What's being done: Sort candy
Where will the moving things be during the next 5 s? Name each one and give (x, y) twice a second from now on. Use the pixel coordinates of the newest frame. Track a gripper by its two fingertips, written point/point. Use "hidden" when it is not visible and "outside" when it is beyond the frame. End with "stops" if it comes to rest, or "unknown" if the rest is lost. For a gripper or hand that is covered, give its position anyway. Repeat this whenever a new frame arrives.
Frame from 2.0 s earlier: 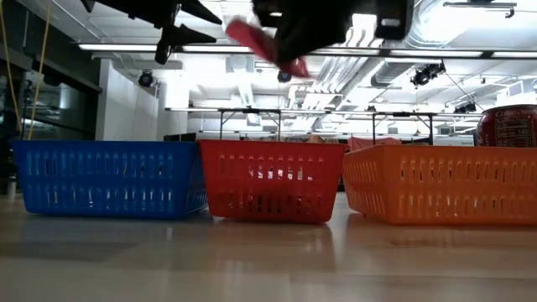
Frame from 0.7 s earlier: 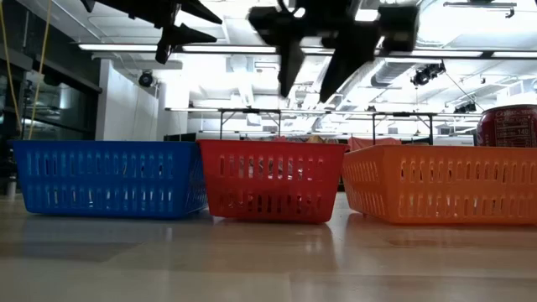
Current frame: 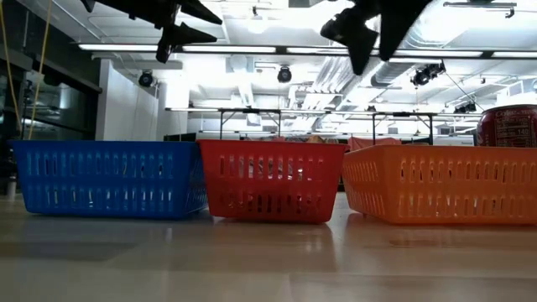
robot's right gripper: (384, 64)/(360, 76) (396, 105)/(400, 107) (404, 129)/(424, 129) (372, 51)/(382, 73) outside outside outside outside outside outside outside

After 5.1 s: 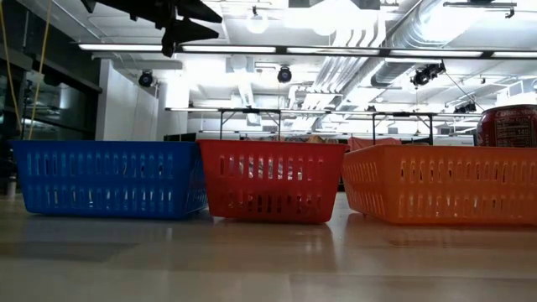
robot's left gripper: (219, 35)/(222, 22) (220, 27)/(220, 14) (217, 20)/(213, 5) (218, 29)/(215, 16) (215, 45)/(218, 35) (215, 45)/(218, 36) (215, 11)/outside outside outside outside (197, 0)/outside
robot's right gripper: outside outside outside outside outside outside outside (321, 36)/(321, 36) (348, 91)/(348, 91) outside outside

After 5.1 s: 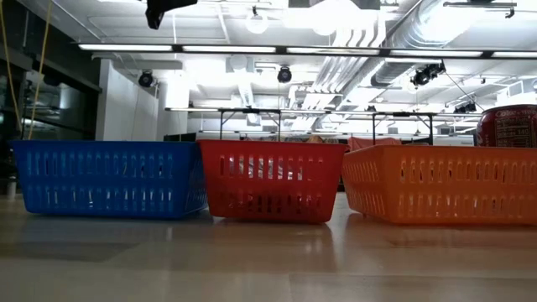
red candy packet: hidden hidden hidden (306, 75) (284, 111) (275, 188) stops
robot's left gripper: (197, 2)/outside (196, 9)/outside (195, 12)/(196, 0) (193, 4)/outside outside (203, 2)/outside (236, 33)/(240, 16) (233, 25)/(236, 9) (225, 8)/outside outside outside
robot's right gripper: outside outside outside (309, 84)/(309, 84) (284, 115)/(286, 117) (336, 61)/(337, 82) (446, 10)/(443, 43) outside outside outside outside

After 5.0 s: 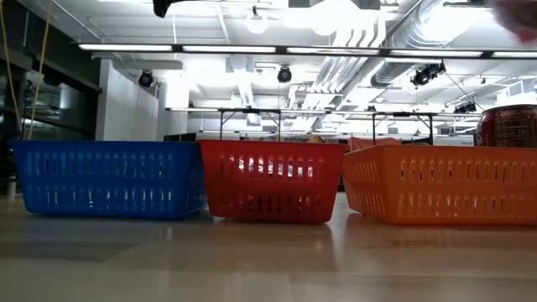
red candy packet: (518, 17) (356, 53) (287, 136) (279, 171) stops
blue candy packet: hidden hidden hidden hidden hidden hidden hidden hidden (169, 64) (157, 97) (141, 156)
robot's left gripper: outside outside outside (179, 18)/(180, 5) (166, 130)/(175, 128) (142, 169)/(154, 171) (140, 185)/(151, 188) (159, 162)/(160, 162) (188, 90)/(188, 90) (115, 102)/(115, 102) (127, 141)/(123, 139)
robot's right gripper: outside (310, 39)/(310, 40) (285, 119)/(291, 129) (340, 60)/(345, 69) (360, 91)/(368, 101) (351, 113)/(354, 123) (350, 115)/(354, 124) (351, 106)/(354, 115) (354, 75)/(359, 90) (347, 24)/(352, 53) outside/(377, 30)

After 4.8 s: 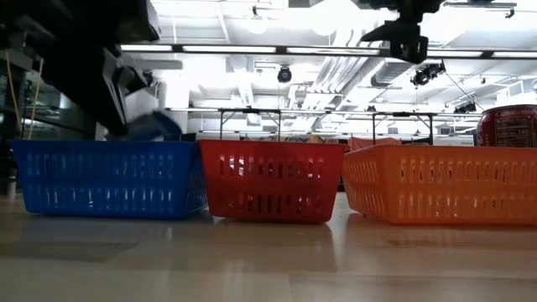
blue candy packet: (144, 130) (136, 195) stops
silvery blue candy packet: hidden hidden hidden hidden hidden hidden hidden (138, 68) (128, 90) (113, 193) (113, 193)
robot's left gripper: (122, 136)/(122, 136) (146, 86)/(139, 75) outside outside outside outside outside outside outside outside outside
robot's right gripper: (360, 4)/(363, 39) outside outside outside outside outside (408, 23)/(408, 24) (145, 84)/(146, 84) (133, 105)/(138, 107) (145, 116)/(166, 123) (297, 87)/(297, 92)

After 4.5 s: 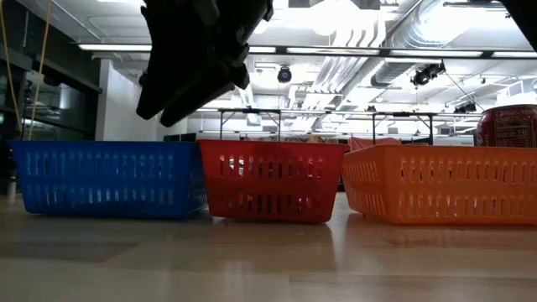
robot's left gripper: outside outside outside outside outside (199, 0)/outside (175, 10)/outside (172, 18)/outside (178, 24)/outside (196, 18)/outside (205, 5)/outside
robot's right gripper: (145, 116)/(166, 123) (297, 87)/(297, 92) (423, 55)/(418, 72) (425, 50)/(417, 66) (430, 48)/(419, 65) (446, 20)/(428, 51) outside outside outside outside outside

